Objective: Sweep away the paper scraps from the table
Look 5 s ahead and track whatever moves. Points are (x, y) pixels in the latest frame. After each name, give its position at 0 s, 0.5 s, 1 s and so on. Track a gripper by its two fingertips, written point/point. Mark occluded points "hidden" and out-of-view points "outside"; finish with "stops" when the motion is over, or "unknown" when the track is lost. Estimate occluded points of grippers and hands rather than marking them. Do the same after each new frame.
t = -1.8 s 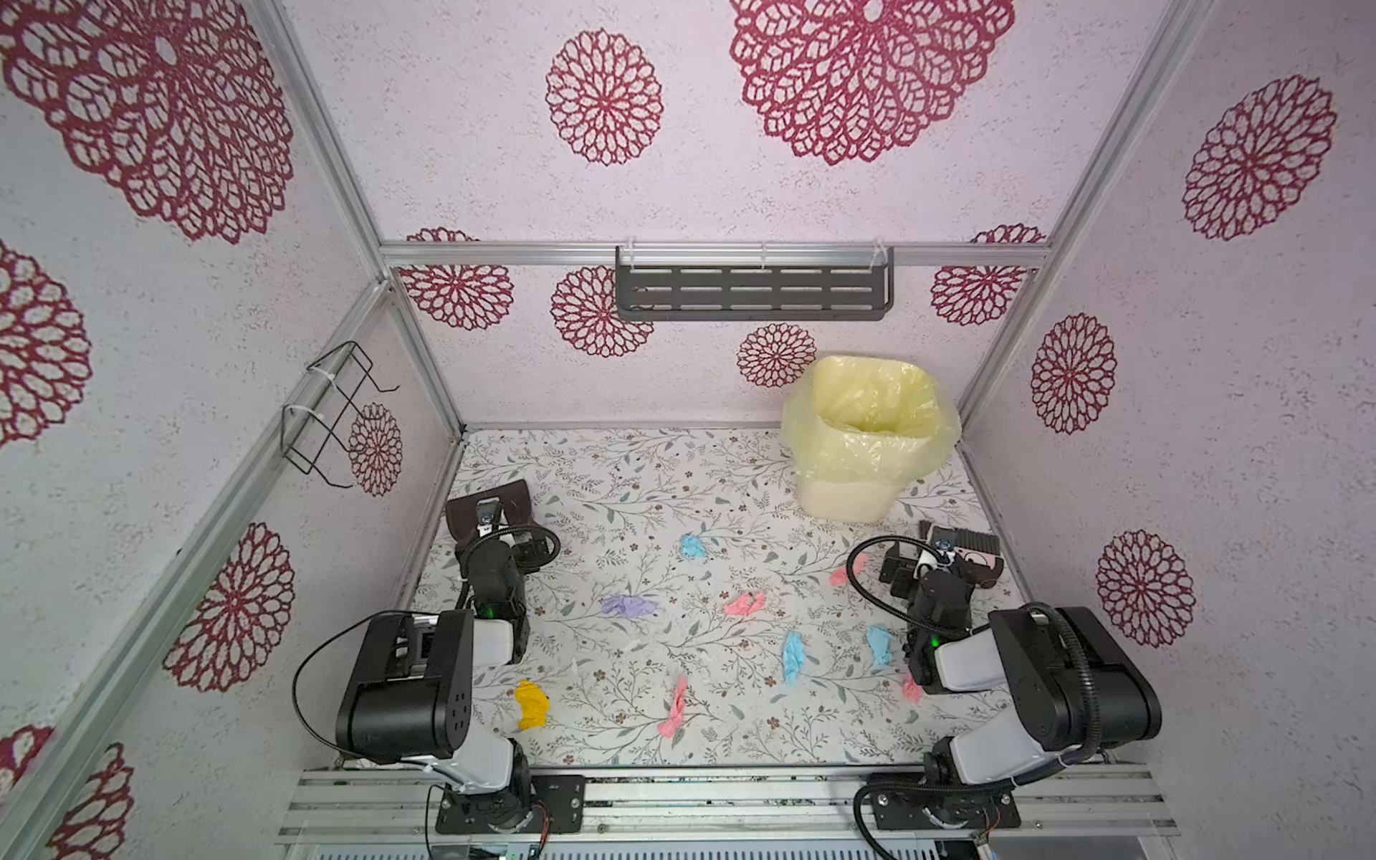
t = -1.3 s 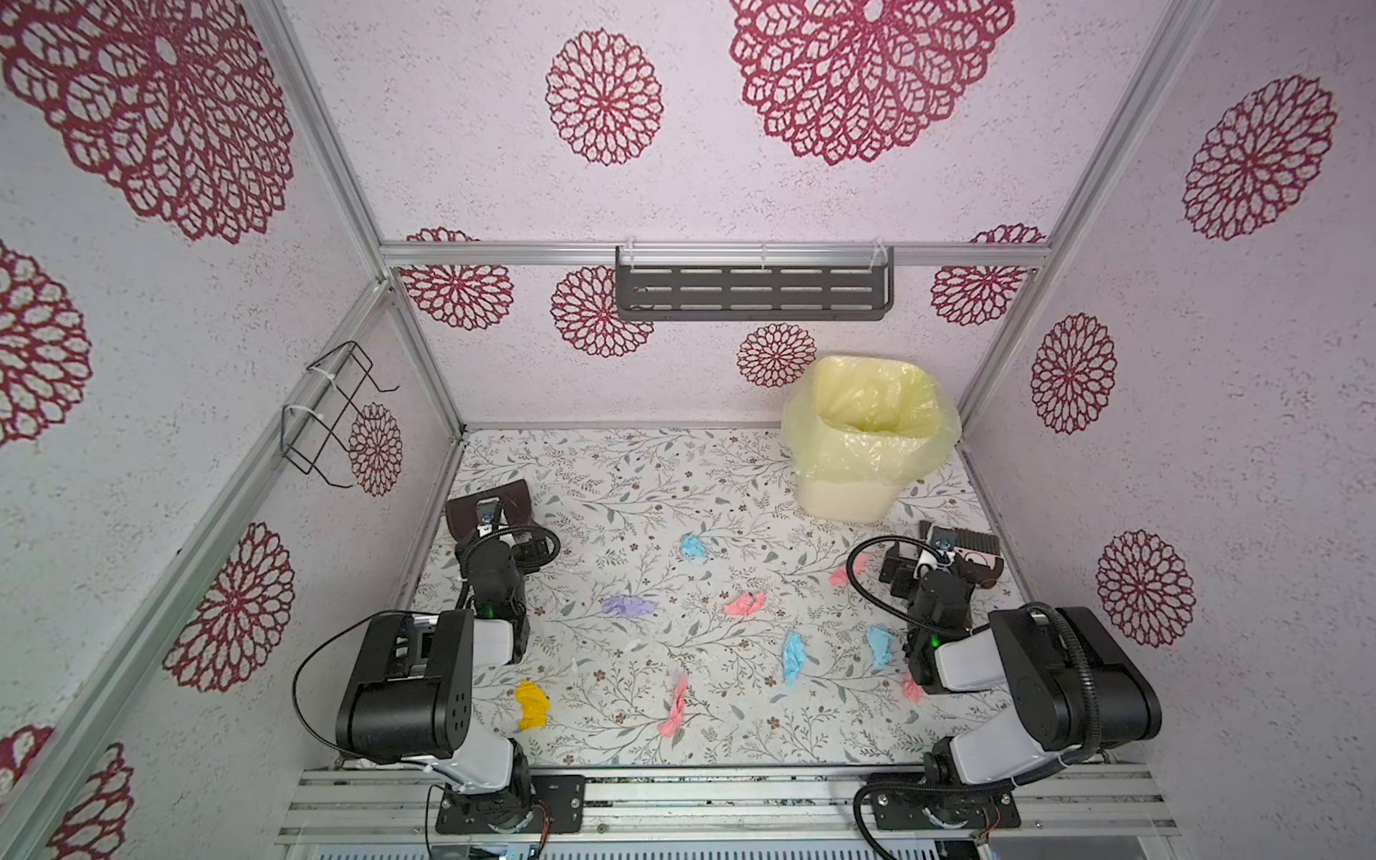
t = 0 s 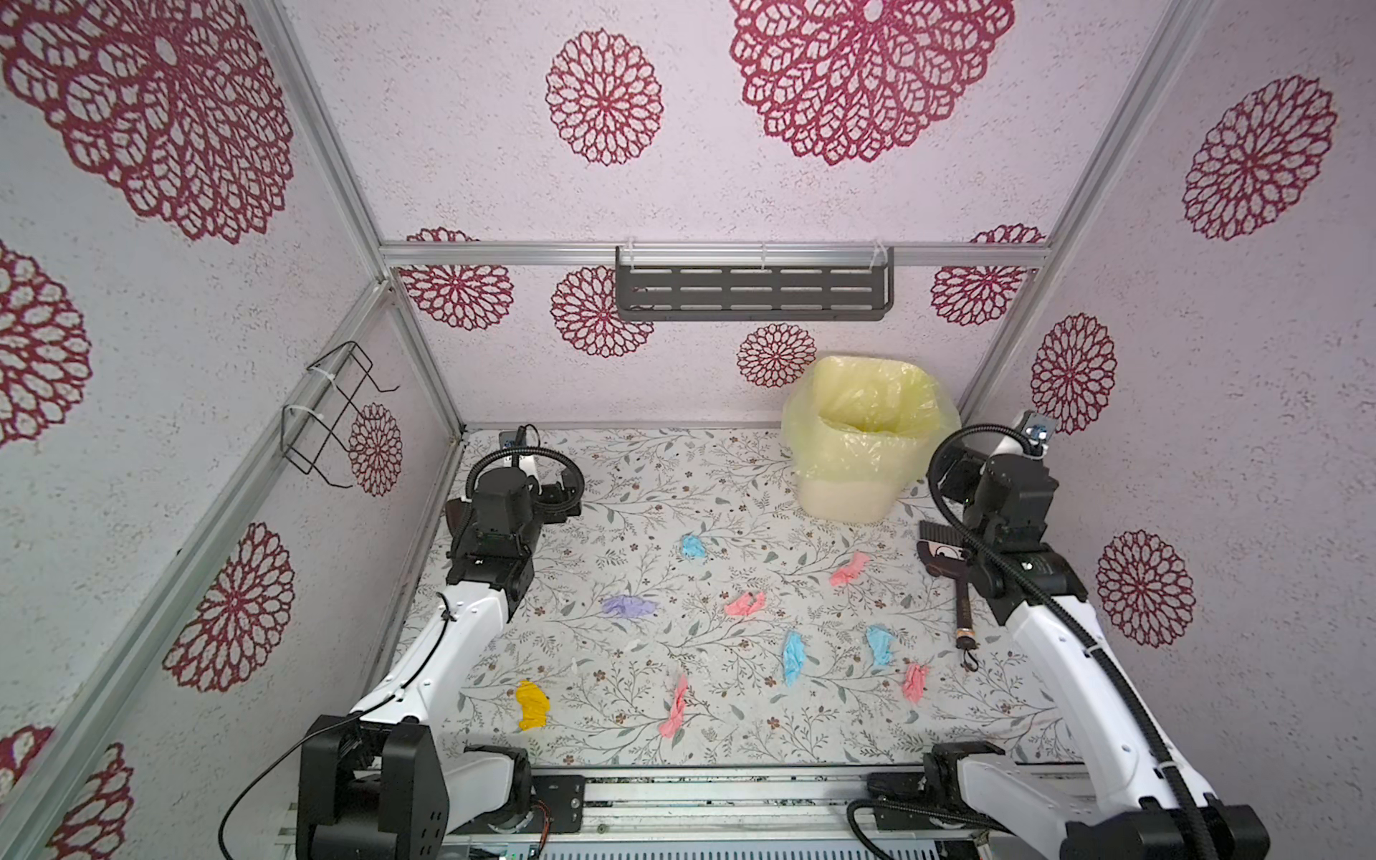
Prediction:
bin with yellow liner: (866, 436) (866, 436) (866, 436) (866, 436) (866, 436) (856, 434) (814, 432) (756, 436) (707, 443) (669, 450) (650, 454)
robot's left gripper: (510, 474)/(568, 470) (525, 480)/(580, 475) (528, 481)/(583, 476) (530, 482)/(584, 477) (531, 484)/(585, 479) (531, 488)/(586, 483) (531, 493)/(585, 488) (529, 495)/(584, 491) (528, 495)/(583, 490) (522, 483)/(578, 476) (517, 483)/(574, 475)
robot's right gripper: (961, 441)/(1025, 469) (957, 400)/(1009, 426) (935, 404)/(972, 427) (926, 406)/(952, 423) (919, 415)/(940, 428) (908, 415)/(927, 424) (861, 413)/(879, 419) (803, 409)/(820, 412) (748, 410)/(764, 412) (710, 411)/(727, 413) (689, 413)/(709, 415)

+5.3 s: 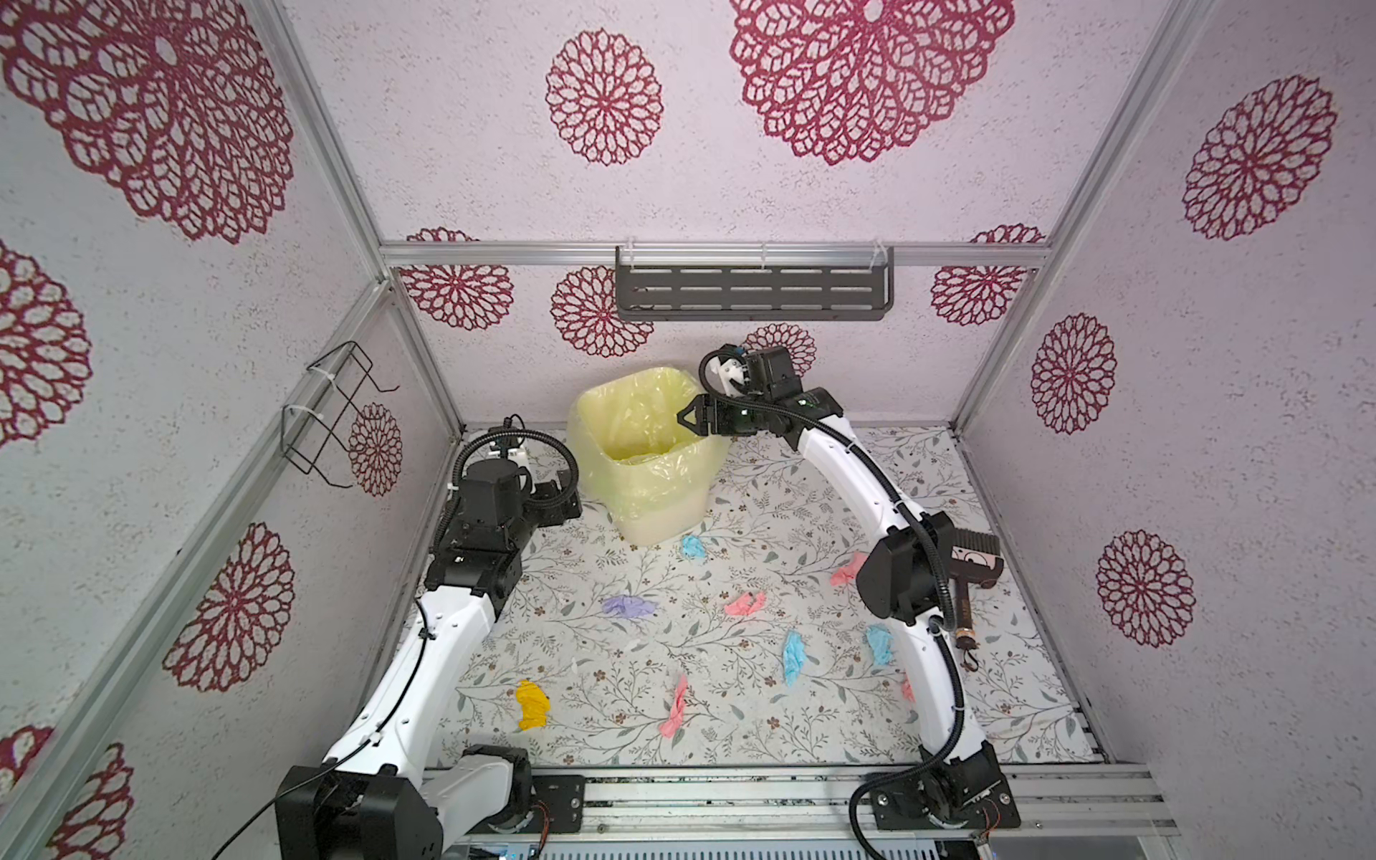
brown brush with cartoon eyes: (961, 574) (961, 574) (961, 574) (961, 574) (961, 574) (961, 574) (961, 574) (965, 574) (963, 560) (932, 515) (887, 466)
robot's left gripper: (514, 481)/(571, 473) (507, 481)/(566, 471) (510, 502)/(568, 492) (519, 532)/(576, 522) (531, 554)/(586, 544) (540, 561)/(594, 551) (547, 564)/(600, 555) (548, 564)/(601, 556) (550, 568)/(604, 560) (575, 517)/(631, 512) (642, 463)/(697, 461)
robot's right gripper: (687, 415)/(714, 417) (692, 393)/(731, 393) (744, 415)/(790, 414) (858, 516)/(909, 530) (930, 571)/(981, 601) (951, 580)/(996, 612) (949, 600)/(985, 624) (960, 603)/(974, 612) (951, 599)/(962, 605) (931, 528)/(943, 532) (899, 492)/(911, 495)

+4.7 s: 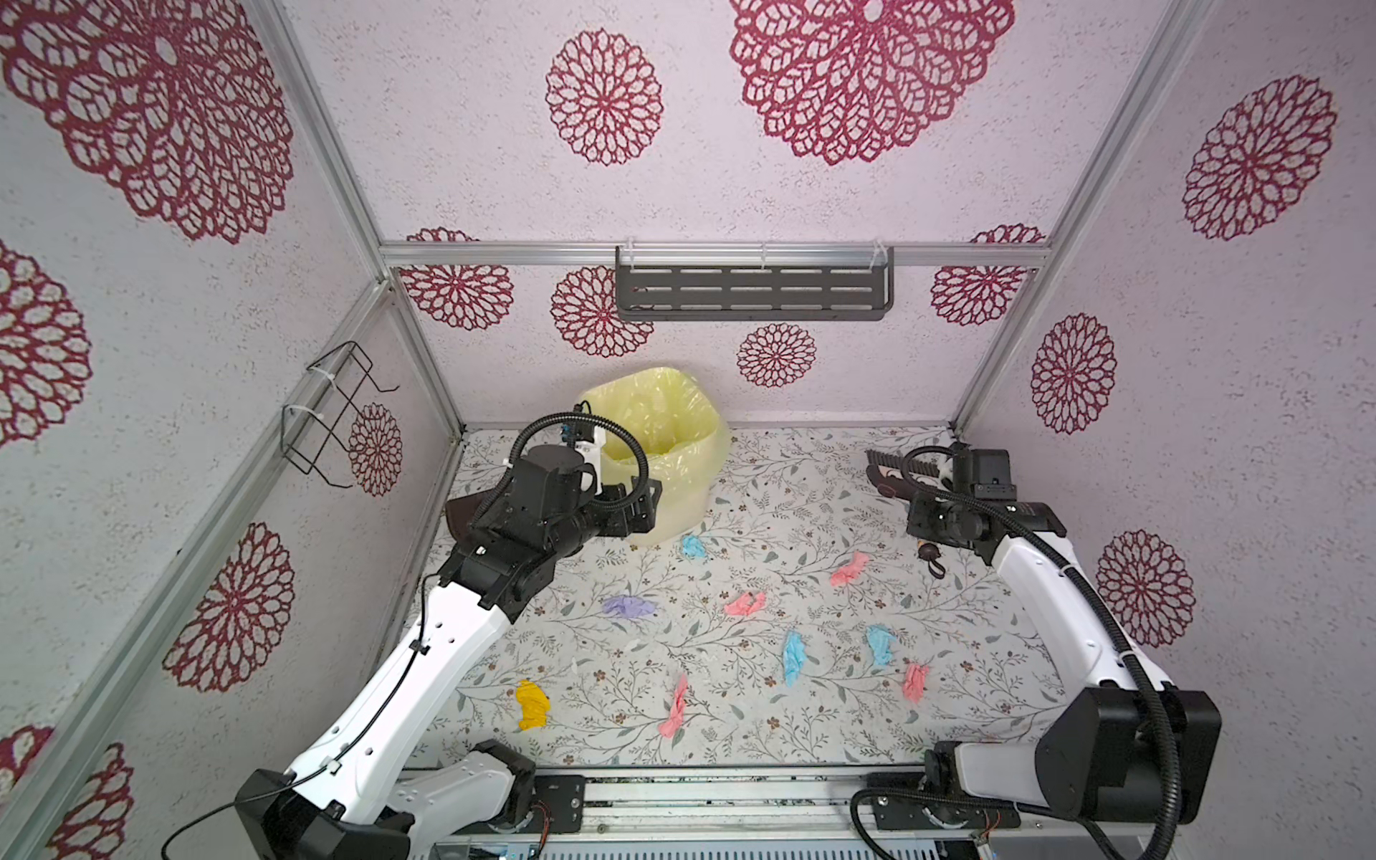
brown brush with cartoon eyes: (912, 492) (866, 443) (809, 436) (768, 433) (740, 430) (713, 419) (703, 404) (702, 398) stops
robot's left gripper: (603, 488)/(660, 487) (669, 449)/(721, 439) (720, 436)/(758, 410) (729, 427)/(748, 413) (723, 445)/(730, 439) (688, 419)/(693, 414) (681, 404)/(684, 399) stops
robot's right gripper: (916, 516)/(929, 519) (883, 470)/(895, 472) (830, 456)/(842, 455) (782, 469)/(793, 466) (776, 461)/(805, 456) (784, 484)/(806, 492) (785, 471)/(785, 479) (785, 466)/(781, 471) (779, 464)/(776, 468) stops

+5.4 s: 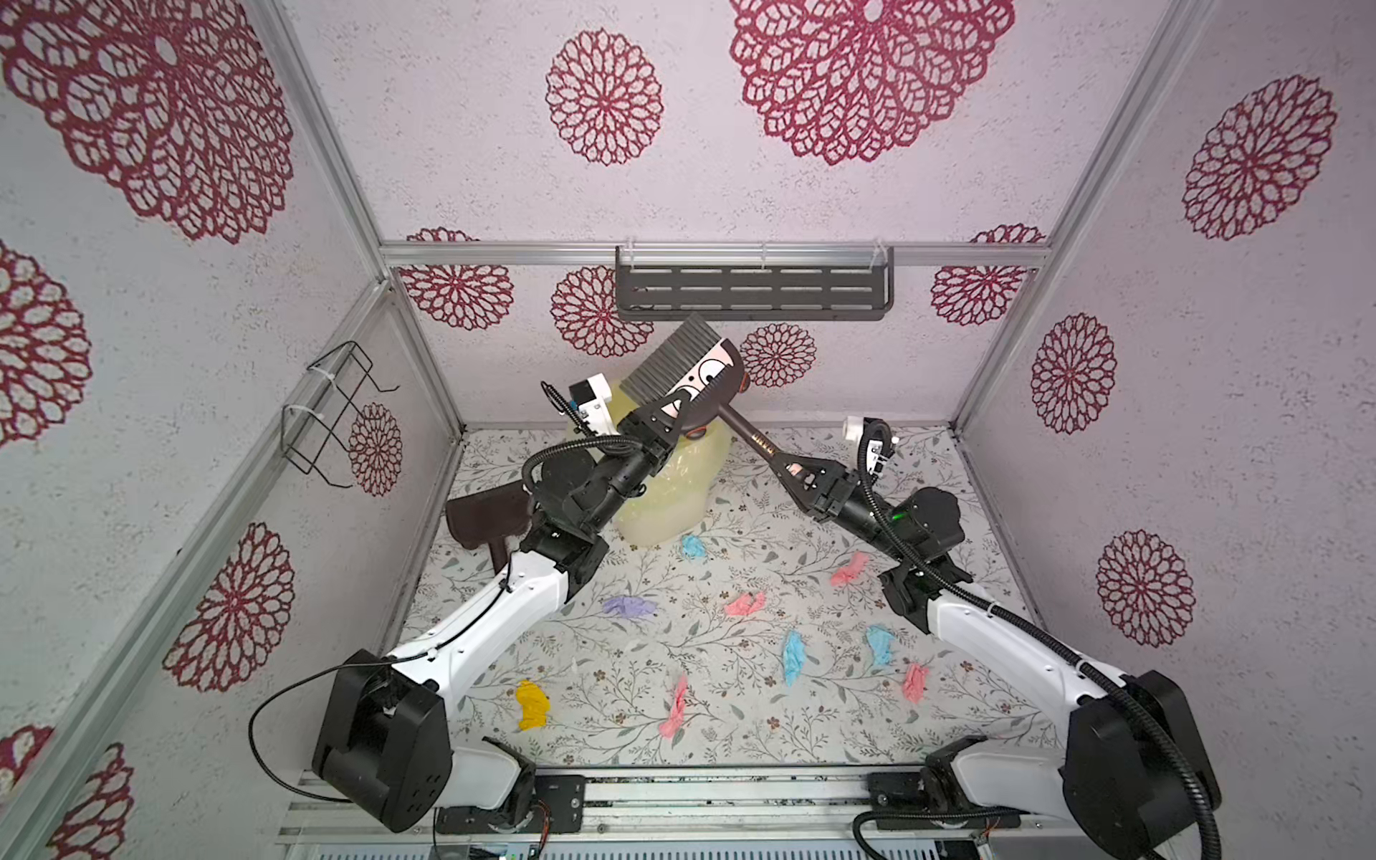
brown brush with cartoon eyes: (703, 391) (702, 394) (724, 396) (780, 420) (818, 457) (818, 459) (784, 449) (757, 442) (746, 441) stops
robot's left gripper: (686, 400)/(688, 395) (689, 419)/(699, 400) (641, 428)/(663, 404) (529, 507)/(572, 472) (500, 588)/(543, 546) (534, 561)/(574, 525) (675, 498)/(717, 492) (718, 450)/(754, 444) (717, 424)/(723, 422) (708, 418)/(715, 416) (704, 423)/(709, 422)
robot's right gripper: (776, 458)/(774, 461) (775, 460)/(773, 463) (803, 451)/(801, 454) (869, 448)/(869, 451) (921, 461)/(923, 465) (916, 466)/(917, 470) (875, 454)/(874, 457) (838, 468)/(837, 470) (832, 463)/(830, 466) (819, 468)/(817, 469) (822, 482)/(821, 482)

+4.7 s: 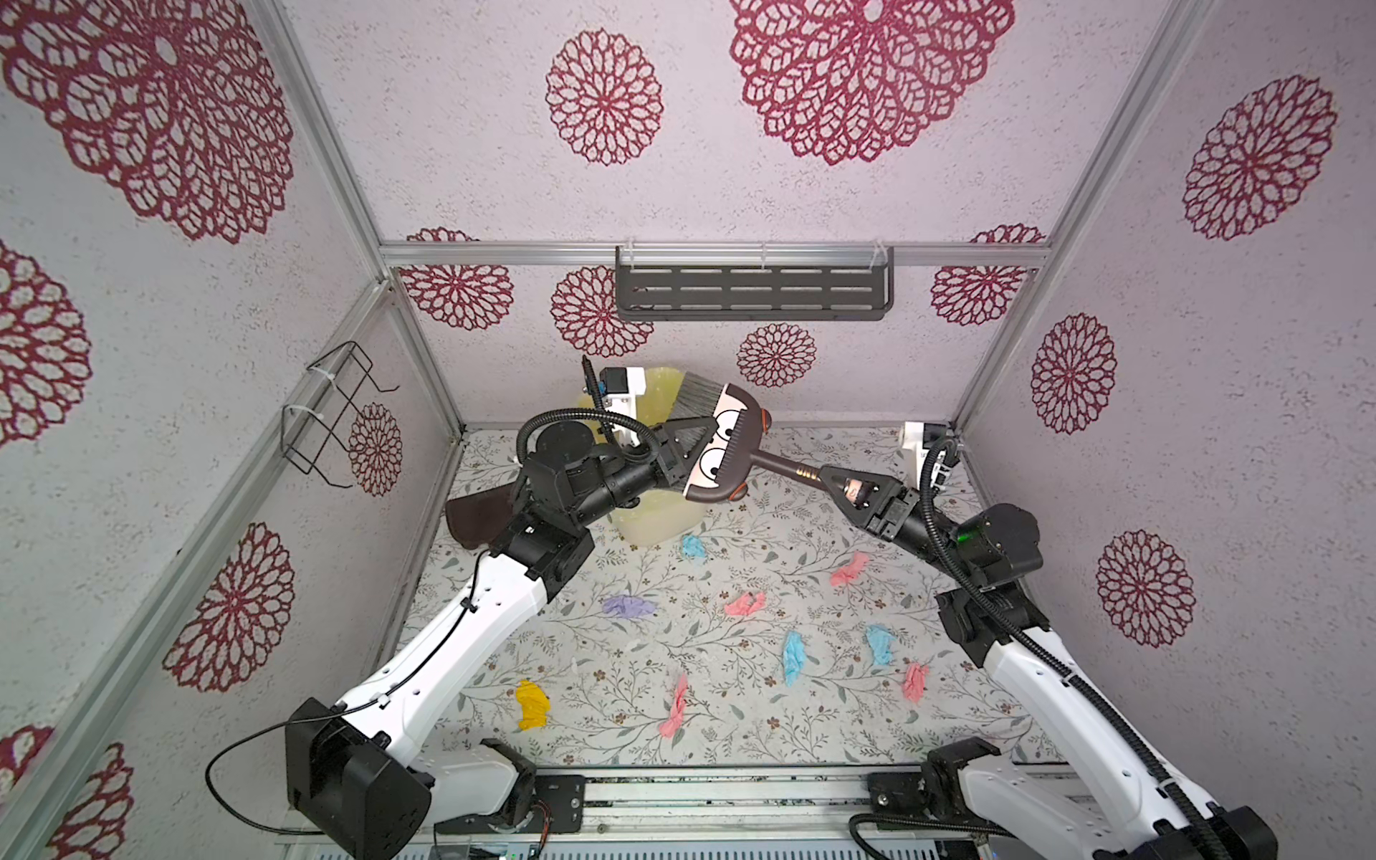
brown brush with cartoon eyes: (740, 445) (746, 445) (776, 406) (775, 403) (773, 402) (768, 399) (767, 397) (770, 398) (771, 396) (794, 391) (826, 396)
robot's left gripper: (708, 424)/(714, 423) (703, 423)/(714, 420) (698, 437)/(724, 429) (750, 410)/(765, 404) (753, 401)/(757, 399) (742, 394)/(745, 391) (745, 396)/(748, 392) (752, 397)/(756, 394) (749, 403)/(758, 394) (681, 417)/(708, 402) (517, 544)/(563, 510)
robot's right gripper: (822, 473)/(821, 474) (826, 483)/(823, 483) (853, 464)/(851, 466) (847, 465)/(844, 467) (839, 470)/(836, 473) (845, 474)/(840, 473) (847, 468)/(838, 467) (835, 470)/(832, 470) (839, 467)/(835, 467) (863, 461)/(861, 461) (889, 465)/(892, 464)

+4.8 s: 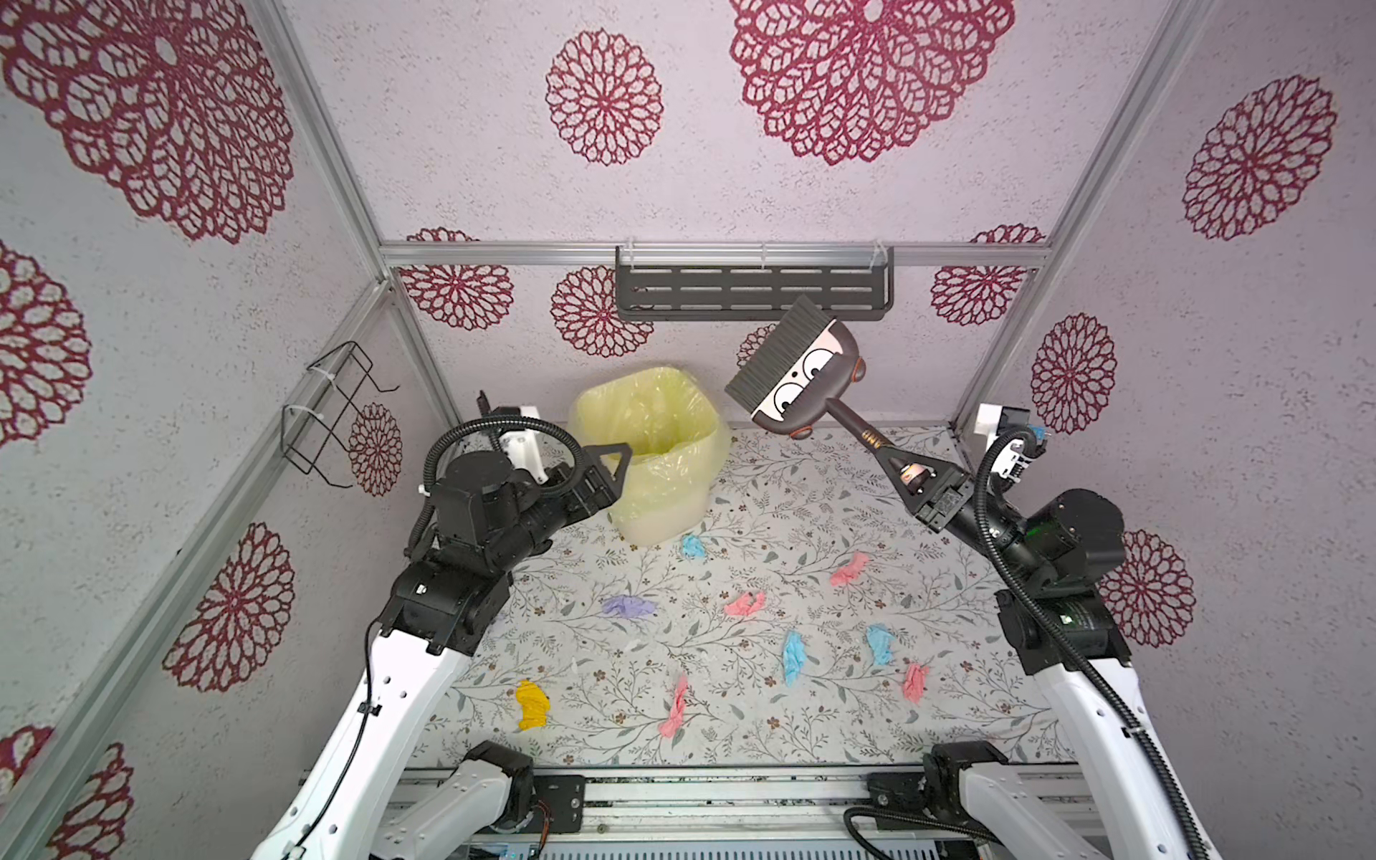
brown brush with cartoon eyes: (817, 387) (840, 410) (852, 424) (851, 424) (851, 424) (851, 425) (851, 428) (854, 430) (867, 437) (889, 478) (894, 544)
brown dustpan: hidden hidden (490, 525) (490, 525) (490, 525) (489, 525) (486, 520) (482, 507) (485, 459) (563, 433) (720, 535)
robot's left gripper: (585, 468)/(628, 447) (480, 581)/(528, 543) (484, 592)/(520, 571) (488, 581)/(515, 567) (492, 581)/(514, 569) (493, 577)/(512, 567) (495, 573)/(510, 567) (486, 557)/(502, 550) (488, 531)/(506, 526) (539, 498)/(561, 500) (658, 594)/(675, 606)
robot's right gripper: (881, 453)/(883, 453) (899, 473)/(904, 474) (908, 479)/(911, 481) (908, 481)/(911, 483) (908, 479)/(911, 481) (906, 482)/(909, 484) (907, 482)/(909, 484) (905, 485)/(907, 488) (916, 480)/(921, 483) (935, 509)/(944, 513) (924, 553)/(935, 555)

